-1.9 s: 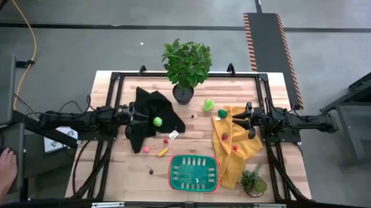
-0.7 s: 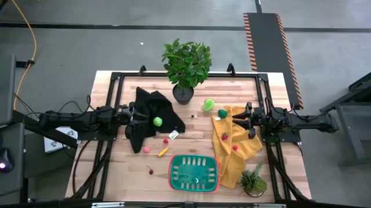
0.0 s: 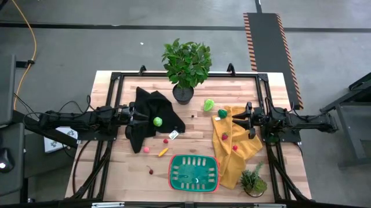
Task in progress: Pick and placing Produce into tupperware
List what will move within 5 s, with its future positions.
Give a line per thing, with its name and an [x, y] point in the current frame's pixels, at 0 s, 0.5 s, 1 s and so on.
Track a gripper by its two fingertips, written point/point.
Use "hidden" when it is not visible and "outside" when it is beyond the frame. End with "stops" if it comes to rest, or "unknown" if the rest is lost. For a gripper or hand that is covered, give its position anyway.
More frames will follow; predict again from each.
robot's left gripper: [149, 118]/[149, 122] [149, 118]/[149, 122] [149, 118]/[149, 122] [149, 117]/[149, 121] [149, 118]/[149, 121] [148, 115]/[148, 118] [144, 108]/[142, 109] [144, 106]/[142, 106] [131, 103]/[127, 103] [127, 101]/[123, 102] [142, 98]/[138, 100]

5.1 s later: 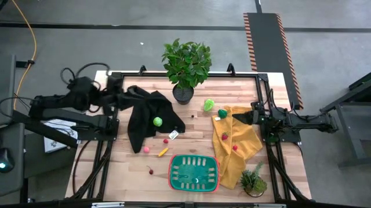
robot's left gripper: [148, 99]/[145, 101] [162, 102]/[163, 104] [162, 106]/[163, 108] [161, 107]/[162, 109] [160, 108]/[161, 110] [156, 113]/[157, 115] [154, 113]/[155, 116] [155, 112]/[157, 115] [154, 115]/[155, 118] [152, 115]/[153, 119] [151, 115]/[151, 119]
robot's right gripper: [232, 114]/[232, 115] [233, 112]/[232, 112] [257, 104]/[253, 104] [250, 104]/[247, 103] [237, 110]/[236, 108] [234, 117]/[235, 115] [234, 127]/[237, 125] [229, 136]/[233, 135] [225, 140]/[232, 139] [221, 139]/[228, 140] [225, 132]/[233, 131]

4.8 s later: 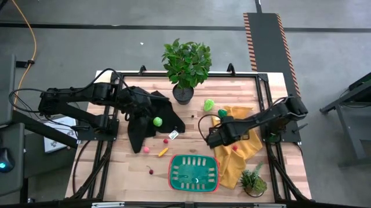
robot's right gripper: [223, 135]/[231, 135] [231, 124]/[239, 123] [229, 127]/[235, 128] [221, 137]/[228, 137] stops

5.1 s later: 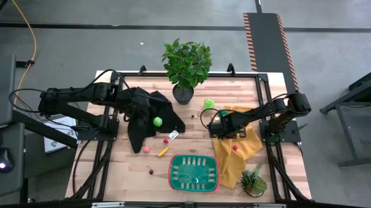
dark red strawberry: [224, 136] hidden hidden [205, 149] [203, 152] hidden hidden hidden hidden hidden hidden
robot's left gripper: [148, 116]/[148, 120] [148, 115]/[148, 120] [148, 115]/[149, 120] [148, 118]/[148, 122] [144, 135]/[144, 139] [137, 148]/[136, 153] [134, 152]/[133, 157] stops
robot's right gripper: [222, 136]/[226, 136] [217, 133]/[221, 133] [206, 135]/[210, 133] [203, 153]/[204, 148] [205, 155]/[206, 150] [201, 166]/[202, 161] [195, 168]/[197, 163] [191, 172]/[193, 167] [190, 175]/[192, 170] [190, 176]/[192, 171] [191, 178]/[193, 173]

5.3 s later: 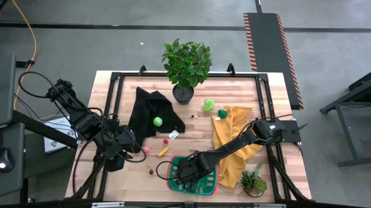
robot's left gripper: [133, 153]/[133, 158] [133, 153]/[132, 158] [133, 153]/[133, 158] [137, 148]/[136, 153] [137, 148]/[137, 153] [138, 147]/[138, 151] [138, 145]/[139, 150] stops
robot's right gripper: [191, 177]/[193, 172] [191, 178]/[193, 172] [188, 164]/[191, 157] [205, 141]/[210, 136] [230, 135]/[236, 133] [240, 144]/[246, 143] [236, 141]/[243, 141] [235, 145]/[241, 145] [234, 146]/[241, 147] stops

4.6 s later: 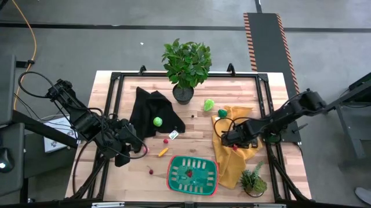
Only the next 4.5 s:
bright red strawberry: [235, 148] [235, 148] [235, 148] [235, 148] [235, 147] [234, 146] hidden hidden [206, 138] [200, 151]
robot's left gripper: [138, 144]/[138, 149] [137, 144]/[137, 148] [137, 144]/[137, 149] [137, 144]/[137, 149] [137, 144]/[137, 149] [137, 144]/[137, 149] [137, 144]/[137, 149] [137, 144]/[137, 149] [140, 148]/[141, 153] [145, 153]/[145, 157]
robot's right gripper: [231, 147]/[238, 147] [232, 147]/[238, 148] [232, 149]/[238, 150] [233, 148]/[237, 149] [233, 148]/[237, 148] [231, 145]/[234, 145] [230, 134]/[233, 133] [223, 127]/[226, 126] [206, 138]/[208, 136] [198, 154]/[200, 151]

